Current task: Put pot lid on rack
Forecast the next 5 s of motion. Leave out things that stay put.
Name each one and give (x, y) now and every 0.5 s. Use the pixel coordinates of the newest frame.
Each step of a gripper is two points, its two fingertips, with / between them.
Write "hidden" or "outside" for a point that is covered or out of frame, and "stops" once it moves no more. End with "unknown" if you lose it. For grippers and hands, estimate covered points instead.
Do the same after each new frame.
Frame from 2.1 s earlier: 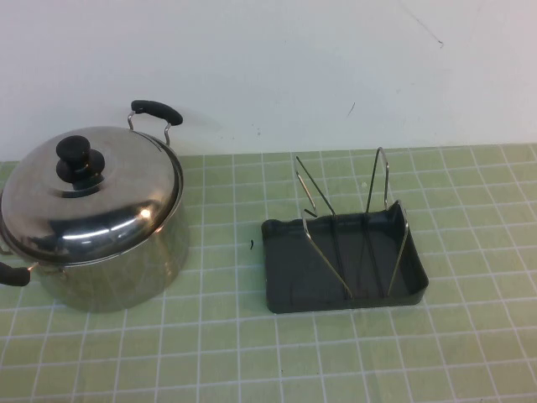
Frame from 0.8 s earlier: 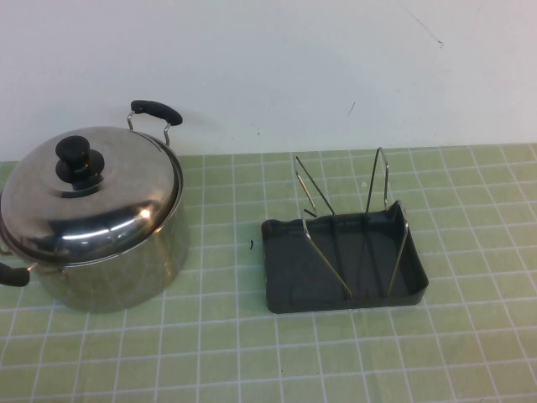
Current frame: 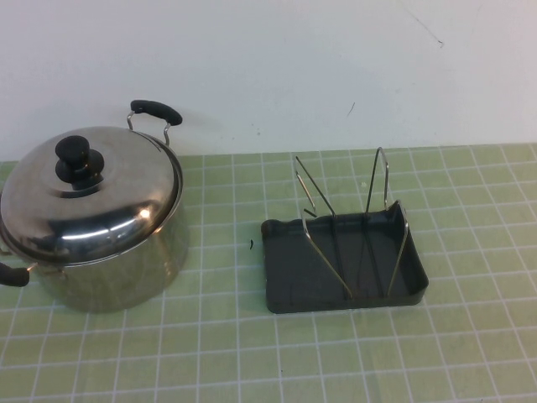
steel pot lid with black knob: (89, 194) (89, 194) (89, 194) (89, 194) (97, 186) (135, 147) (173, 108) (207, 79) (222, 85) (237, 93) (256, 78)
robot's left gripper: outside outside outside (19, 104)/(83, 105) (64, 141)/(93, 143) (43, 94)/(74, 98) outside outside outside outside (174, 6)/(199, 17)
robot's right gripper: outside outside outside outside outside outside outside (440, 218)/(440, 216) (411, 69)/(411, 80) (281, 33)/(292, 62) (259, 23)/(262, 27)

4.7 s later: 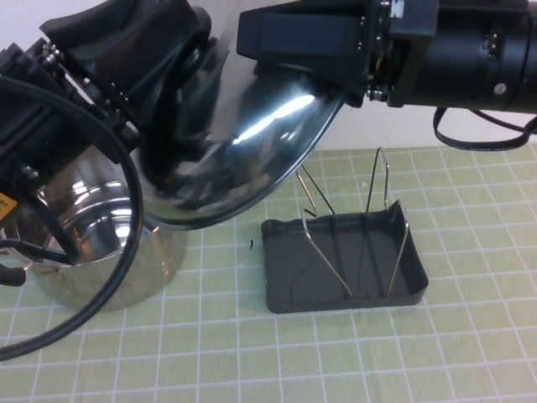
steel pot lid with black knob: (243, 97) (264, 65) (321, 107) (359, 149) (342, 184) (340, 192) stops
black lid rack with wire supports: (344, 247) (344, 247) (344, 247) (344, 247) (337, 245) stops
robot's left gripper: outside (177, 28)/(219, 43) (192, 125)/(225, 146) (191, 185)/(191, 186) (192, 187)/(192, 187) (193, 188)/(193, 188) (105, 118)/(105, 118) outside outside outside outside
robot's right gripper: (257, 19)/(266, 35) (261, 24)/(266, 25) (315, 78)/(323, 74) (343, 174)/(352, 170) (318, 211)/(325, 208) (308, 217)/(337, 202) (379, 104)/(419, 77) (505, 169)/(506, 168) outside outside outside

